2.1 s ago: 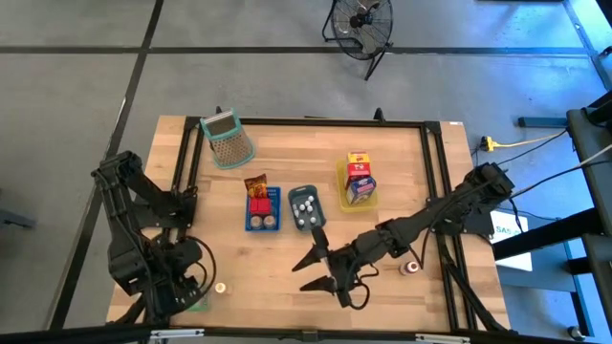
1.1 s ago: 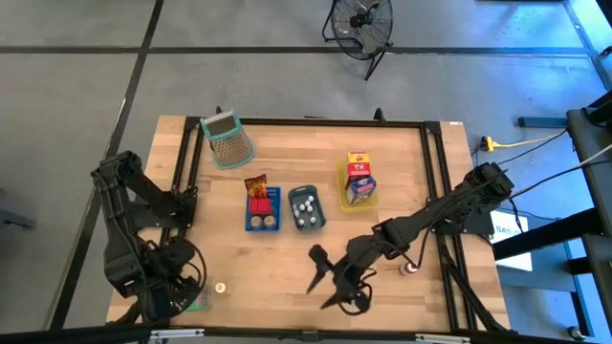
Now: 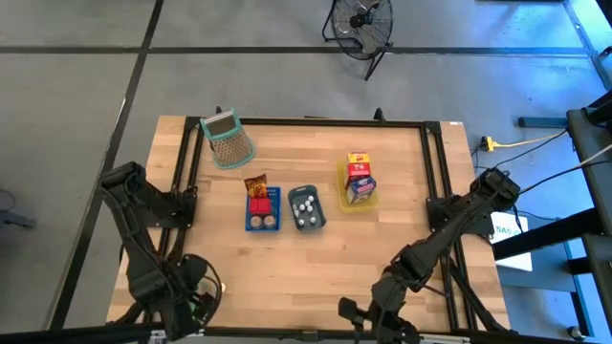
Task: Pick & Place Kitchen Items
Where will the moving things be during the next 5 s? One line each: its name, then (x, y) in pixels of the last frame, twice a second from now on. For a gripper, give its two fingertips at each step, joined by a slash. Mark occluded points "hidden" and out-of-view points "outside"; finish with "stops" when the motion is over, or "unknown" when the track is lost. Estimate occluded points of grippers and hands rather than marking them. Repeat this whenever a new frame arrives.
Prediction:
robot's right gripper: outside outside/(345, 340) (343, 337)/(328, 324) stops

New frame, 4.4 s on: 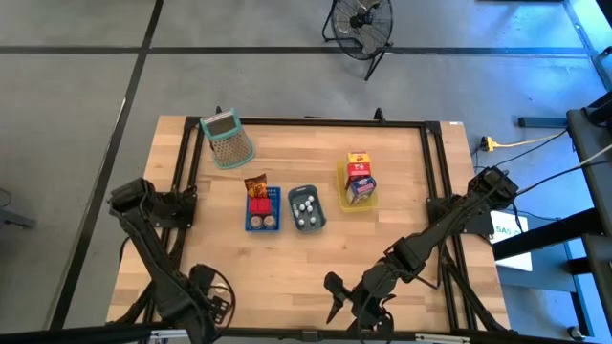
green box: hidden hidden hidden hidden hidden (194, 285) (214, 270) (254, 253) (280, 250) (289, 249) (293, 248)
robot's left gripper: (186, 296)/(208, 306) (186, 297)/(208, 307) (189, 299)/(204, 305) (183, 304)/(192, 309) (175, 301)/(185, 307) (175, 299)/(184, 306) (201, 274)/(208, 281) (239, 245)/(242, 256) (265, 248)/(264, 259) (272, 239)/(272, 250) (277, 237)/(278, 248)
robot's right gripper: (342, 336)/(327, 323) (343, 336)/(327, 323) (343, 336)/(327, 323) (343, 337)/(327, 323) outside outside outside outside/(331, 334) (308, 290)/(307, 268) (299, 260)/(300, 241) (300, 255)/(302, 236)

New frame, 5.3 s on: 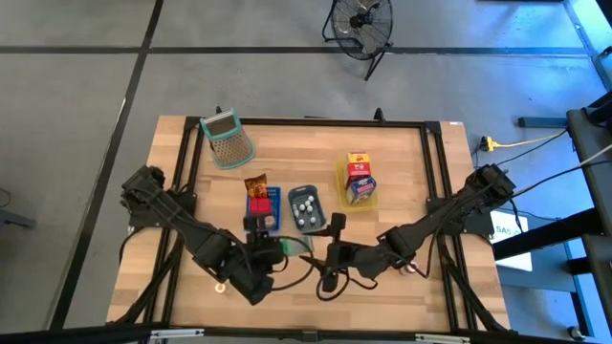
green box: (295, 247) (301, 246) (305, 245) (308, 244) (310, 244) (316, 240) (342, 227) (389, 208) (402, 202) (380, 203) (370, 197)
robot's left gripper: (277, 244)/(278, 255) (283, 246)/(284, 257) (287, 240)/(288, 251) (290, 239)/(291, 250) (291, 240)/(292, 250) (293, 240)/(294, 254) (292, 241)/(291, 258) (292, 243)/(291, 260) (292, 245)/(292, 261) (295, 248)/(295, 265) (293, 253)/(293, 270)
robot's right gripper: (300, 256)/(303, 234) (298, 260)/(299, 237) (296, 257)/(296, 236) (296, 254)/(296, 237) (297, 252)/(296, 239) (299, 255)/(299, 243) (339, 240)/(340, 228) (408, 191)/(410, 179) (396, 209)/(396, 198) (379, 207)/(379, 196) (369, 202)/(370, 192)

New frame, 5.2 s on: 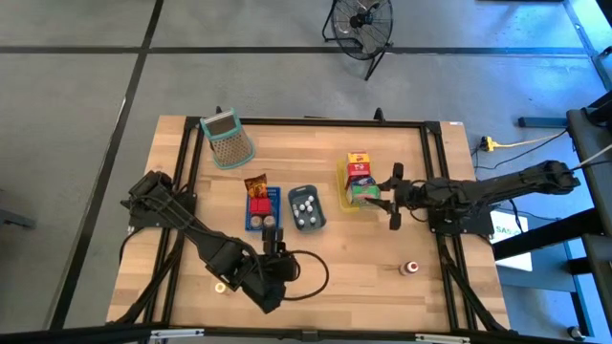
green box: (365, 195) (362, 192) (359, 189) stops
yellow tray: (357, 185) (357, 183) (358, 180) (359, 178) (360, 176) (362, 173) stops
blue box: (361, 188) (361, 185) (361, 180) (362, 176) stops
red box: (359, 175) (360, 173) (363, 170) (366, 166) (366, 164) stops
yellow box: (358, 163) (361, 162) (365, 160) (369, 157) (370, 155) stops
robot's right gripper: (365, 198)/(366, 188) (360, 196)/(361, 187) (357, 191)/(359, 182) (356, 189)/(358, 179) (357, 187)/(360, 178) (360, 184)/(364, 175) (361, 188)/(366, 179) (360, 189)/(368, 174) (358, 189)/(366, 172) (361, 183)/(365, 175) (363, 179)/(363, 179)

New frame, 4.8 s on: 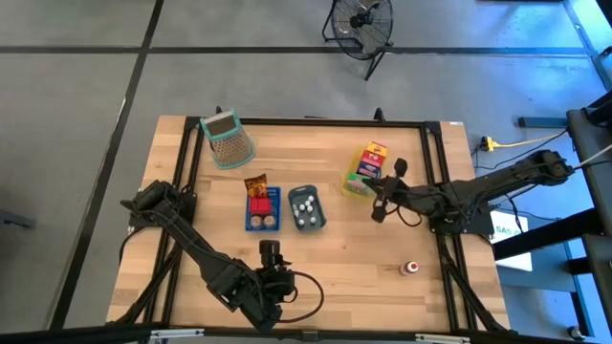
robot's right gripper: (362, 180)/(362, 180) (364, 181)/(364, 181) (367, 186)/(367, 186) (366, 188)/(366, 187) (365, 187)/(366, 185) (373, 208)/(373, 206) (379, 233)/(379, 230) (369, 259)/(368, 257) (359, 276)/(352, 262) (383, 260)/(377, 240) (410, 264)/(410, 246)

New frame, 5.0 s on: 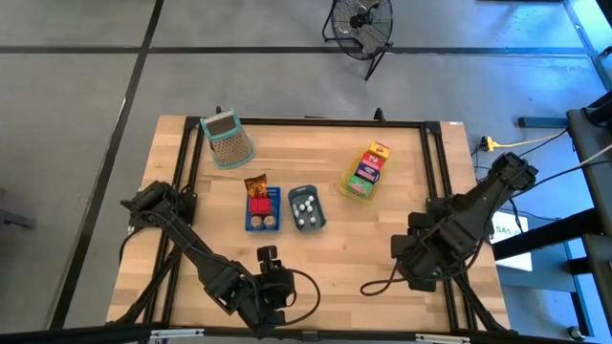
robot's left gripper: (292, 272)/(294, 287) (300, 271)/(304, 286) (326, 284)/(329, 300) (324, 299)/(325, 315) (320, 291)/(317, 306) (308, 288)/(303, 302) (288, 285)/(279, 297) (292, 282)/(283, 293) (296, 286)/(287, 297) (303, 292)/(295, 304) (314, 292)/(308, 306)
robot's right gripper: (410, 264)/(410, 246) (412, 267)/(413, 250) (417, 280)/(420, 263) (417, 278)/(428, 267) (414, 281)/(427, 272) (404, 271)/(418, 265) (406, 269)/(421, 266) (406, 266)/(422, 263) (407, 267)/(422, 264) (404, 269)/(418, 266) (405, 268)/(414, 264)

